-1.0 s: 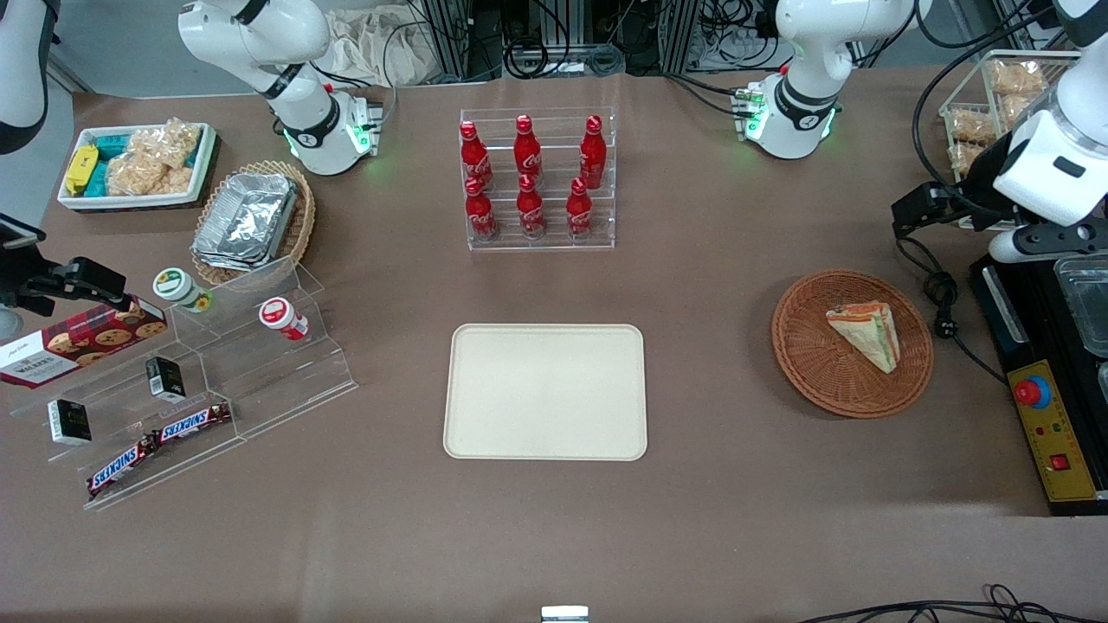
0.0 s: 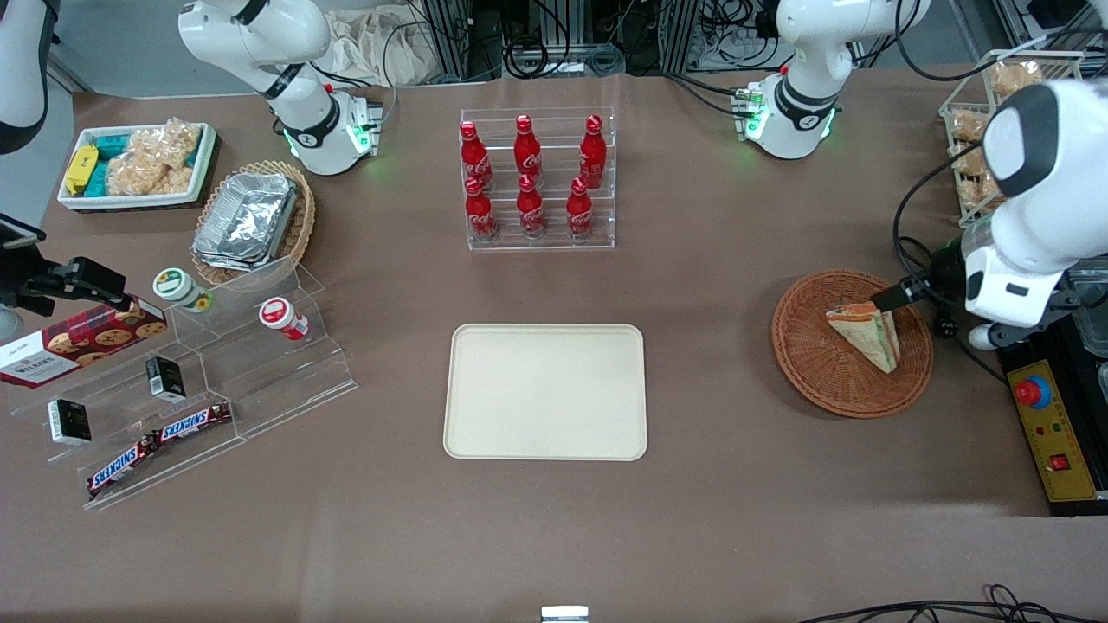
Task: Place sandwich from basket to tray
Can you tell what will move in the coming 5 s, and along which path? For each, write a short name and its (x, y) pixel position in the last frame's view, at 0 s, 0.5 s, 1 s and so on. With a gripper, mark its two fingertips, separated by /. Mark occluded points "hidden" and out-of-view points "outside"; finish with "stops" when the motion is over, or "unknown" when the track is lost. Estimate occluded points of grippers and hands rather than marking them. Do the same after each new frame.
wrapped triangular sandwich: (869, 332) (869, 332) (869, 332) (871, 334) (873, 334) (872, 336) (870, 336) (862, 331) (789, 327) (693, 343) (648, 362)
gripper: (883, 313)/(930, 288) (872, 338)/(906, 310) (859, 355)/(888, 325) (865, 358)/(894, 329) (893, 327)/(929, 296) (860, 343)/(894, 315) (857, 345)/(878, 327) (878, 339)/(891, 329) (772, 319)/(783, 315) (678, 331)/(687, 331) (632, 336)/(641, 338)

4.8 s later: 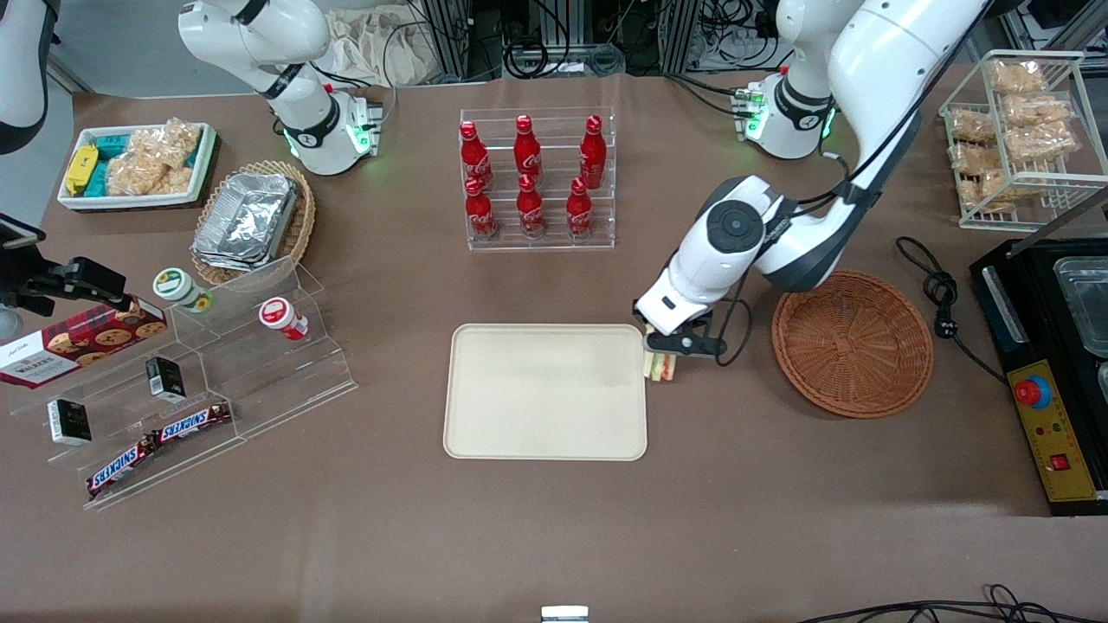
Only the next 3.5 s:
wrapped triangular sandwich: (660, 355) (636, 370) (630, 381) stops
gripper: (651, 334)/(659, 335) (630, 350)/(638, 351) (619, 370)/(635, 371) (616, 374)/(635, 376) (621, 393)/(670, 390) (704, 347)/(761, 341) (871, 268)/(939, 262) (920, 202)/(990, 198)

